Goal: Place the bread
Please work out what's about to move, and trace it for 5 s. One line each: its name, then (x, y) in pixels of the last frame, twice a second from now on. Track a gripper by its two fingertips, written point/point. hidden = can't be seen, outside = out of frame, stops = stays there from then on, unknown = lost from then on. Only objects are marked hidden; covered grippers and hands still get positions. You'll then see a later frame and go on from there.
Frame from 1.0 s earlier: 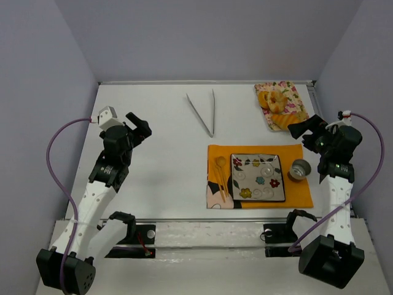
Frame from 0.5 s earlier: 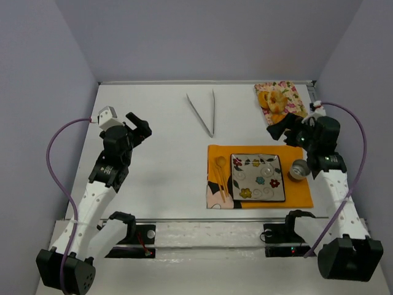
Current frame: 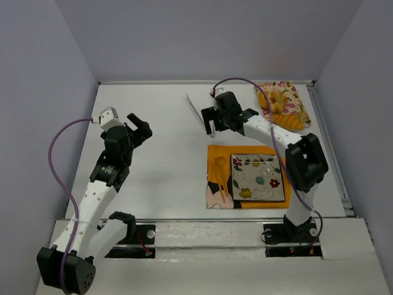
metal tongs: (206, 115) (205, 114) (204, 113) (216, 109) (249, 115) (282, 123) (273, 110) (270, 108) (269, 110) (278, 105) (266, 132)
round golden bread roll: (277, 101) (277, 101) (277, 101) (277, 101) (277, 101) (277, 101) hidden hidden hidden hidden (259, 122)
robot's right gripper: (208, 128)/(226, 122) (200, 126)/(216, 118) (197, 119)/(211, 115) (209, 116)/(215, 114) (248, 123)/(256, 123) (277, 128)/(287, 130) (267, 114)/(276, 115) (268, 113)/(277, 113) (270, 114)/(275, 114) (276, 106)/(281, 106) (264, 128)/(268, 127)

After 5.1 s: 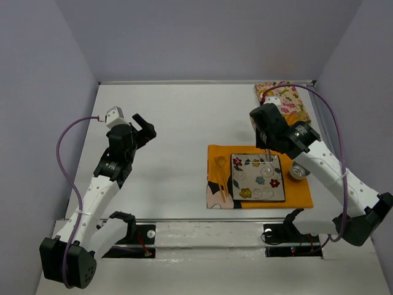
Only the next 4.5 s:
metal tongs: (263, 138) (255, 160) (261, 185) (262, 191) (263, 190) (224, 130) (195, 112) (190, 120) stops
round golden bread roll: (259, 122) hidden (251, 157) (249, 166) (249, 170) stops
robot's right gripper: (260, 139)/(265, 139) (253, 165)/(257, 164) (261, 192)/(265, 191) (259, 198)/(267, 197) (259, 196)/(267, 194) (222, 124)/(230, 123) (189, 113)/(197, 111) (184, 126)/(201, 121) (209, 109)/(230, 105) (237, 144)/(257, 143)

